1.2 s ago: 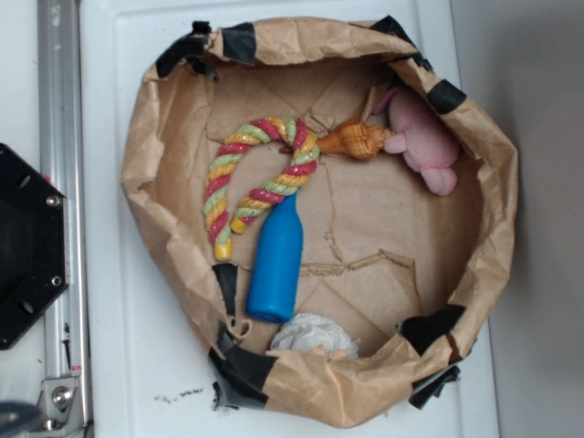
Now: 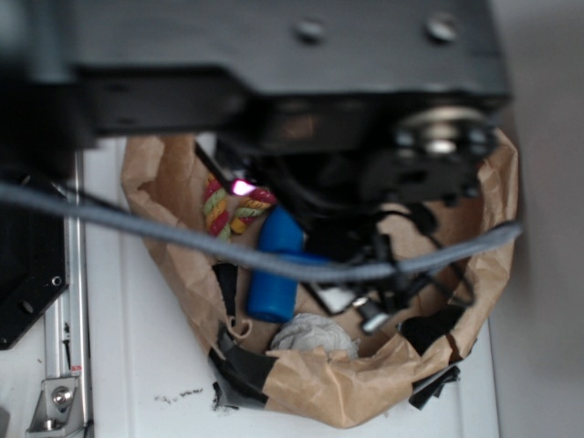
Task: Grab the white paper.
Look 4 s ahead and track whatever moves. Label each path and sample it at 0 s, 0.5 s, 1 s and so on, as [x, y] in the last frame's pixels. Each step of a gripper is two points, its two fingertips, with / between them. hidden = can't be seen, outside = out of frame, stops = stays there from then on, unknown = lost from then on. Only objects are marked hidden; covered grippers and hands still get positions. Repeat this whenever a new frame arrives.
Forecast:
crumpled white paper: [314, 341] [314, 341] [313, 342] [311, 344] [310, 344] [317, 334] [346, 258] [355, 223] [354, 243]
blue plastic bottle: [276, 258] hidden hidden hidden hidden hidden hidden [359, 210] [367, 210]
black robot gripper: [235, 183]/[330, 294] [243, 273]/[333, 343] [253, 329]/[337, 368] [264, 335]/[344, 356] [280, 332]/[339, 350] [292, 318]/[342, 338] [317, 228]/[379, 257] [321, 198]/[374, 225] [315, 224]/[358, 248]

